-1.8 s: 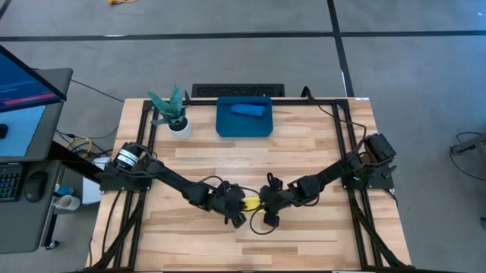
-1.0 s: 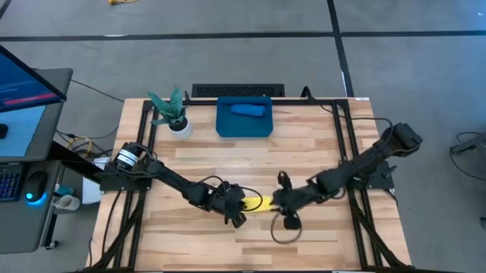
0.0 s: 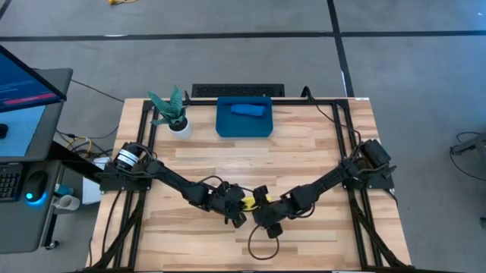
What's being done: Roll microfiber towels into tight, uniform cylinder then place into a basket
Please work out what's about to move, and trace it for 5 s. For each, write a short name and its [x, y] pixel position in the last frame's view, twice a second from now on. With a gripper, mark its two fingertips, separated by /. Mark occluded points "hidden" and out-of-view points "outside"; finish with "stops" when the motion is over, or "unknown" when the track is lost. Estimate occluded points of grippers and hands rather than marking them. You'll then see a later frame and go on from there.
yellow microfiber towel: [254, 204] [253, 203] [251, 203] [254, 198] [256, 176] [252, 139] [250, 116] [250, 118] [251, 122] stops
robot's left gripper: [240, 205]/[241, 208] [240, 205]/[241, 208] [238, 207]/[239, 210] [216, 204]/[218, 207] [217, 209]/[218, 212] [218, 208]/[218, 212] [222, 199]/[222, 202] [222, 185]/[223, 188] stops
robot's right gripper: [255, 220]/[251, 208] [254, 212]/[251, 201] [253, 205]/[252, 199] [254, 202]/[254, 199] [256, 181]/[256, 179] [254, 144]/[254, 142] [248, 114]/[248, 112] [248, 120]/[248, 119] [251, 124]/[251, 122] [251, 127]/[251, 122] [251, 128]/[250, 118]

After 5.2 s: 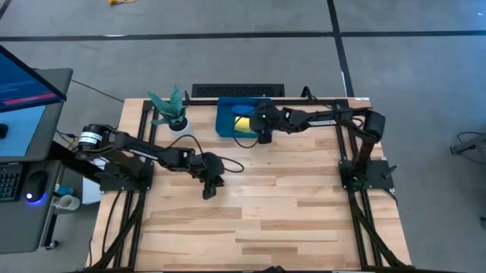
robot's left gripper: [224, 183]/[224, 186] [216, 167]/[216, 170] [206, 163]/[206, 166] [200, 163]/[200, 166] [196, 161]/[196, 164] [190, 160]/[190, 163] [190, 155]/[190, 158] stops
robot's right gripper: [253, 124]/[253, 114] [265, 121]/[266, 110] [281, 137]/[284, 126] [294, 144]/[296, 133] [304, 153]/[305, 143] [306, 151]/[308, 141] [304, 147]/[308, 137] stops

